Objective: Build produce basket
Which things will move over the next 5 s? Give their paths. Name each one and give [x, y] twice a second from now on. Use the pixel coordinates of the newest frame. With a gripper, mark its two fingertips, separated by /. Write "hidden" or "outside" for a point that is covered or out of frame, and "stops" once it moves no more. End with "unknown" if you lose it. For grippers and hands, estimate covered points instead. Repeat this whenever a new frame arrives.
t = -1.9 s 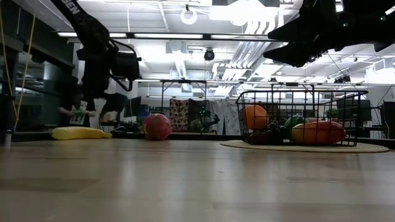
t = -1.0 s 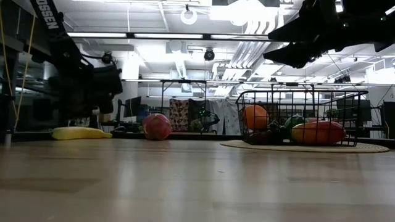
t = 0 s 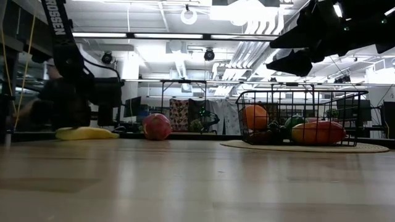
yellow banana: [86, 133] [114, 135] [139, 137] [149, 138] [149, 138] [149, 138] [150, 138] [166, 101] [194, 44] [207, 23] [209, 22]
robot's left gripper: [80, 122]/[80, 122] [109, 123]/[109, 123] [149, 112]/[149, 112] [163, 80]/[163, 80] [160, 107]/[157, 103] [144, 126]/[136, 127] [141, 133]/[135, 136] [154, 103]/[153, 103] [184, 50]/[185, 48] [200, 39]/[202, 35] [204, 34]/[205, 29]
robot's right gripper: [269, 46]/[266, 67] [269, 46]/[266, 67] [269, 45]/[266, 68] [269, 48]/[267, 70] [268, 58]/[267, 79] [268, 59]/[267, 79] [268, 58]/[267, 79] [266, 50]/[265, 73] [261, 25]/[255, 54] [218, 15]/[220, 36] outside/[216, 12]

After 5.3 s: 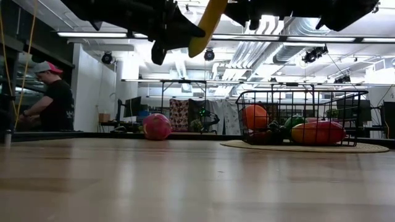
yellow banana: [210, 22] [209, 25] [245, 40] [281, 67] [290, 91] [295, 99] [291, 110] [289, 117] stops
black wire basket: [301, 117] [301, 117] [301, 117] [301, 117] [303, 117] [307, 116] [310, 116] stops
robot's left gripper: [204, 34]/[205, 29] [203, 37]/[206, 29] [178, 27]/[181, 16] [148, 22]/[147, 9] [146, 25]/[146, 11] [146, 26]/[146, 11] [146, 26]/[146, 11] [147, 26]/[146, 13] [150, 16]/[147, 3] [151, 50]/[158, 43] [153, 97]/[169, 94]
robot's right gripper: outside/[215, 8] [212, 6]/[214, 10] [240, 25]/[242, 27] [277, 62]/[280, 62] [286, 87]/[289, 85] [284, 89]/[287, 89] [277, 94]/[283, 94] [269, 62]/[272, 67] [261, 17]/[259, 31] [260, 22]/[260, 34] [259, 25]/[260, 36]

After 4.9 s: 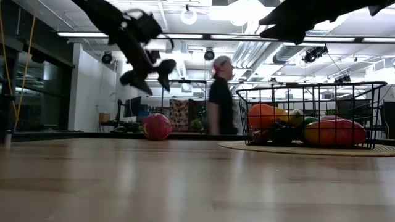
pink dragon fruit: [157, 127] [159, 127] [157, 127] [157, 127] [160, 118] [188, 53] [182, 93] [209, 117] [209, 126] [213, 127] [213, 127]
robot's left gripper: [155, 88]/[171, 85] [153, 109]/[170, 104] [146, 120]/[164, 117] [151, 119]/[161, 118] [159, 104]/[162, 104] [187, 37]/[189, 35] [185, 8]/[186, 5] [184, 16]/[185, 13] [164, 23]/[166, 17] [138, 23]/[136, 0] [134, 20]/outside
robot's right gripper: [259, 24]/[260, 36] [259, 25]/[260, 37] [260, 27]/[261, 39] [260, 27]/[261, 39] [260, 28]/[261, 40] [260, 28]/[261, 40] outside/[231, 16] [222, 12]/[222, 30] [216, 52]/[224, 63] [198, 46]/[207, 58] [196, 42]/[205, 55]

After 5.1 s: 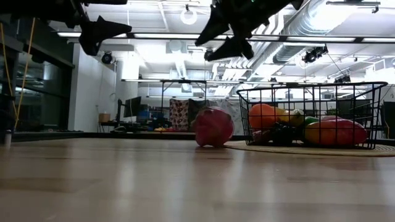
yellow banana: [289, 117] [289, 117] [289, 117] [289, 117] [291, 117] [299, 118] stops
pink dragon fruit: [214, 127] [214, 127] [214, 127] [214, 127] [213, 127] [212, 128] [211, 127] [215, 105] [254, 46] [293, 68] [272, 90]
black wire basket: [311, 115] [311, 115] [311, 115] [311, 115] [313, 115] [320, 116] stops
robot's left gripper: [134, 20]/outside [131, 27]/[126, 2] [134, 15]/outside [134, 19]/outside [134, 19]/outside [134, 19]/outside [134, 19]/outside [134, 21]/outside [134, 22]/outside [134, 25]/[133, 1] [134, 26]/[134, 3]
robot's right gripper: [197, 45]/[208, 59] [191, 39]/[210, 60] [199, 71]/[221, 81] [198, 105]/[218, 103] [198, 108]/[220, 105] [197, 126]/[220, 122] [199, 127]/[218, 123] [190, 96]/[202, 95] [245, 25]/[256, 23] [287, 63]/[300, 61] [262, 80]/[274, 82]

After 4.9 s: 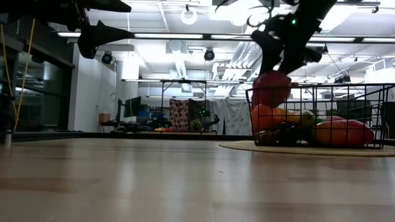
pink dragon fruit: [272, 89] [275, 93] [277, 95] [281, 105] stops
robot's left gripper: [134, 26]/[134, 3] [134, 26]/[134, 3] [134, 26]/[134, 3] [134, 26]/[134, 3] [136, 16]/outside stops
robot's right gripper: [261, 77]/[273, 79] [264, 81]/[276, 83] [261, 81]/[279, 82] [257, 40]/[275, 54] outside/[259, 4] outside outside outside outside outside [391, 64]/[392, 73]

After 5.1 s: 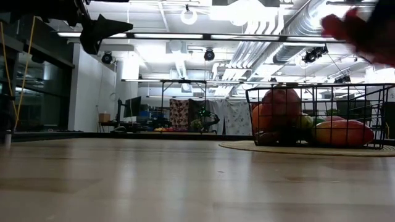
pink dragon fruit: [281, 105] [281, 105] [281, 105] [281, 105] [281, 105] [281, 105] [278, 108] [275, 112] stops
red grape bunch: [367, 37] [283, 3] [262, 5] [245, 9] [244, 22] [266, 51] [296, 79] [309, 93] [325, 101] [324, 109] [328, 110]
robot's right gripper: [357, 46]/[358, 55] outside outside outside/[231, 1] [232, 4]/[233, 10] [262, 47]/[266, 49] [291, 81]/[297, 82] [296, 90]/[301, 91] [315, 95]/[323, 94] [308, 94]/[323, 91] [272, 50]/[285, 57]

